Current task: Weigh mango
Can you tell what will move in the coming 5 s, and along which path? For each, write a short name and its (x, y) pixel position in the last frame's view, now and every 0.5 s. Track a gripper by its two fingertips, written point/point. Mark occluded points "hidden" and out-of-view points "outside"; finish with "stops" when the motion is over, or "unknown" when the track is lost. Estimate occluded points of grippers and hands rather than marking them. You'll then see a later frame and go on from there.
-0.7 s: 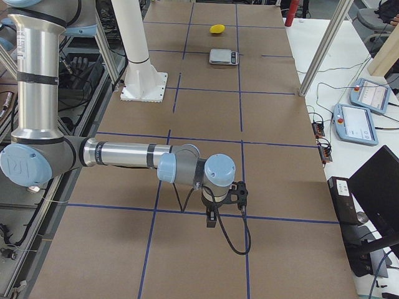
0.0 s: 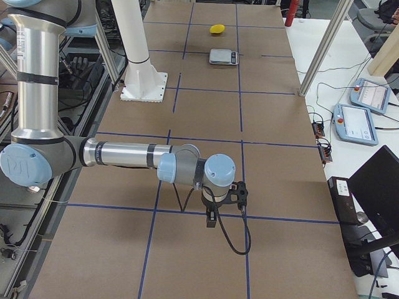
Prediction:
yellow mango: (217, 29) (217, 29) (217, 29) (217, 29) (217, 29) (220, 28) (224, 27) (226, 30) (224, 40) (222, 50) (222, 52)
right gripper: outside outside (221, 24)/(221, 19) (219, 28)/(219, 23) (216, 32)/(217, 28) (219, 32)/(219, 28) (223, 31)/(223, 27) (224, 34)/(224, 30) (222, 44)/(223, 40) (220, 55)/(221, 50) (226, 46)/(226, 41)

